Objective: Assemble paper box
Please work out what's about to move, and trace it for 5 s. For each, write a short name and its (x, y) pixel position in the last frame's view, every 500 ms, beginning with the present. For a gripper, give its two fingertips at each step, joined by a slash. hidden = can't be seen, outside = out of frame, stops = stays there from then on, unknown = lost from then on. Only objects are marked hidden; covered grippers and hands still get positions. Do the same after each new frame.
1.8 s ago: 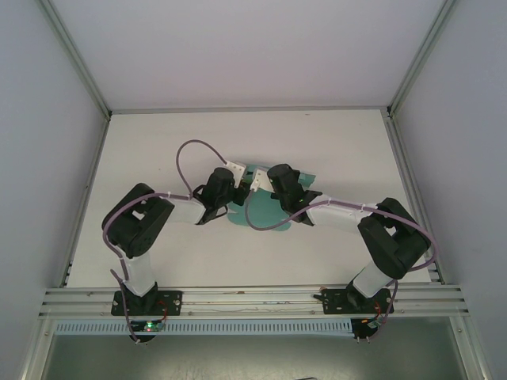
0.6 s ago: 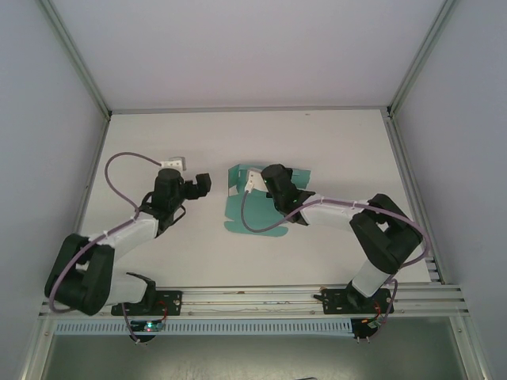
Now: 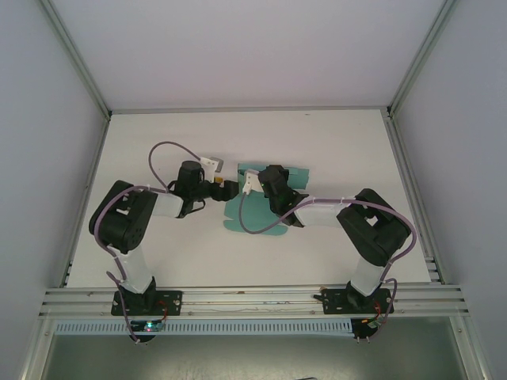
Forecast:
teal paper box: (261, 197) (261, 196) (262, 196) (259, 195) (258, 197) (259, 201) (260, 206) (258, 202) (253, 191) (246, 177) (242, 173)
robot's left gripper: (224, 179)/(240, 183) (235, 175)/(249, 181) (244, 173)/(251, 177) (245, 170)/(246, 171) (246, 175)/(247, 175) (249, 181)/(250, 181) (246, 178)/(250, 180) (249, 175)/(250, 175) (234, 166)/(235, 166) (236, 160)/(237, 160) (227, 153)/(228, 153)
robot's right gripper: (272, 167)/(272, 167) (274, 168)/(274, 167) (274, 167)/(274, 167) (270, 173)/(272, 166) (268, 163)/(287, 146) (255, 168)/(270, 158) (251, 168)/(265, 160) (256, 163)/(270, 157) (284, 163)/(303, 156) (284, 166)/(294, 161) (278, 159)/(279, 159)

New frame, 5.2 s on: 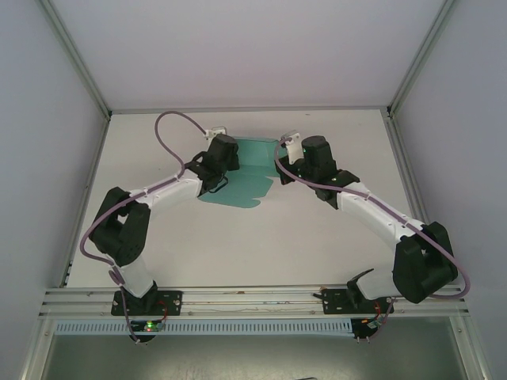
teal paper box: (241, 171) (238, 172) (237, 177) (235, 183) (235, 187) (233, 186) (231, 184) (236, 182) (238, 183) (234, 192) (232, 187)
robot's left gripper: (224, 151)/(226, 150) (220, 151)/(221, 151) (216, 154)/(218, 154) (209, 164)/(210, 164) (214, 164)/(215, 164) (214, 164)/(216, 164) (212, 165)/(213, 165) (215, 161)/(217, 161) (219, 163)/(220, 163) (216, 168)/(217, 168) (209, 166)/(211, 166)
robot's right gripper: (277, 158)/(277, 158) (273, 159)/(273, 158) (268, 162)/(269, 161) (266, 158)/(283, 148) (272, 139)/(291, 131) (256, 153)/(274, 143) (249, 146)/(271, 142) (268, 156)/(296, 150) (288, 187)/(315, 180) (274, 186)/(298, 178) (267, 178)/(289, 174)

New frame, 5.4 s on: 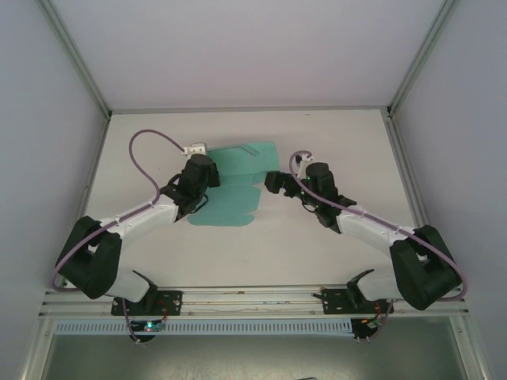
teal paper box: (231, 184) (238, 189) (242, 191) (242, 191) (241, 192) (241, 195) (241, 195) (240, 195) (237, 199) (231, 203) (229, 203)
robot's left gripper: (209, 164)/(211, 164) (223, 170)/(224, 170) (221, 171)/(222, 170) (222, 171)/(223, 171) (224, 171)/(225, 171) (222, 171)/(224, 171) (218, 173)/(220, 173) (218, 172)/(220, 172) (219, 174)/(220, 174) (220, 173)/(221, 173) (215, 176)/(217, 176)
robot's right gripper: (266, 174)/(287, 174) (257, 166)/(279, 168) (274, 171)/(298, 169) (284, 197)/(308, 194) (275, 185)/(299, 179) (266, 185)/(291, 176) (264, 183)/(291, 176) (299, 169)/(329, 165) (293, 172)/(315, 170) (264, 186)/(277, 179) (255, 189)/(270, 182)

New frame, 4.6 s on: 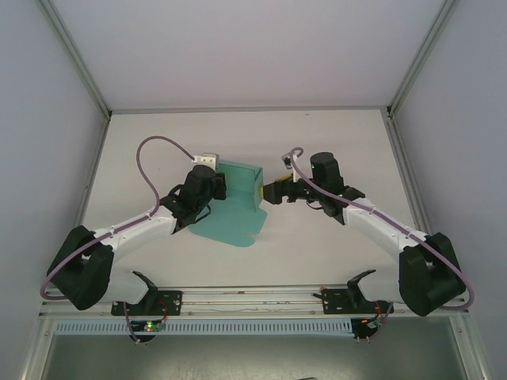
teal paper box: (230, 204) (229, 203) (233, 201) (236, 199) (241, 202) (239, 202) (249, 203) (254, 204) (253, 207) (246, 213) (247, 217)
robot's left gripper: (220, 174)/(221, 174) (214, 175)/(215, 175) (213, 176)/(215, 176) (214, 176)/(216, 176) (217, 184)/(218, 184) (219, 187)/(220, 187) (226, 188)/(227, 188) (229, 189)/(230, 189) (227, 189)/(228, 189) (226, 191)/(227, 191) (232, 192)/(234, 192)
robot's right gripper: (260, 188)/(274, 181) (254, 191)/(268, 184) (246, 198)/(257, 189) (246, 184)/(260, 179) (248, 189)/(261, 185) (250, 189)/(259, 186) (265, 185)/(266, 185) (270, 185)/(270, 185) (267, 187)/(277, 186) (260, 181)/(282, 176) (260, 157)/(285, 149)

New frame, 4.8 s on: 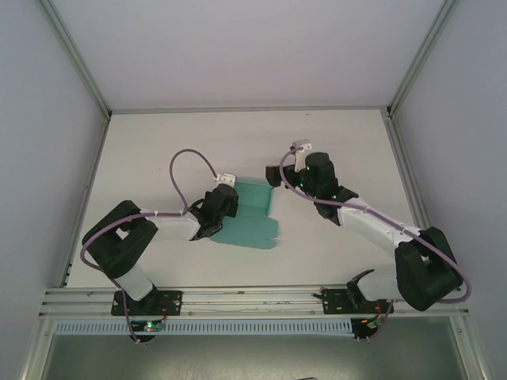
teal paper box: (246, 215) (250, 219) (247, 219) (240, 226) (236, 226) (236, 217) (235, 210) (235, 207) (235, 204) (233, 204) (230, 206)
robot's left gripper: (229, 191)/(230, 191) (236, 190)/(237, 191) (234, 191)/(235, 191) (223, 202)/(231, 204) (221, 193)/(230, 195) (229, 191)/(230, 191) (219, 184)/(220, 184) (224, 172)/(225, 172) (241, 176)/(242, 176) (239, 168)/(240, 168) (233, 168)/(234, 168)
robot's right gripper: (269, 165)/(294, 159) (250, 174)/(271, 164) (245, 177)/(266, 164) (241, 182)/(262, 167) (240, 183)/(262, 168) (245, 179)/(268, 166) (265, 180)/(293, 173) (298, 158)/(324, 157) (256, 167)/(273, 162) (245, 168)/(258, 164) (245, 167)/(261, 164)

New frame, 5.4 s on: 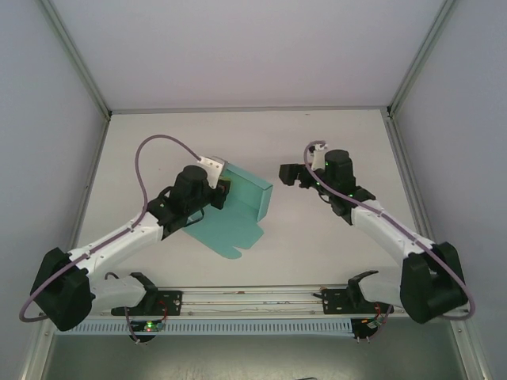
teal paper box: (228, 208) (237, 215) (245, 224) (246, 224) (246, 224) (232, 209) (249, 187) (254, 182) stops
robot's left gripper: (227, 179)/(229, 180) (238, 200)/(239, 201) (240, 197)/(246, 211) (224, 148)/(248, 168) (153, 184)/(183, 180) (141, 191)/(171, 182) (146, 179)/(176, 170) (190, 175)/(214, 180) (223, 151)/(236, 164) (229, 166)/(229, 167) (229, 159)/(230, 160)
robot's right gripper: (281, 165)/(303, 163) (302, 175)/(328, 173) (306, 180)/(332, 179) (285, 185)/(307, 173) (247, 208)/(242, 188) (239, 199)/(239, 198) (273, 196)/(277, 196) (262, 178)/(289, 173) (268, 158)/(280, 145) (274, 164)/(274, 164) (275, 161)/(276, 161)

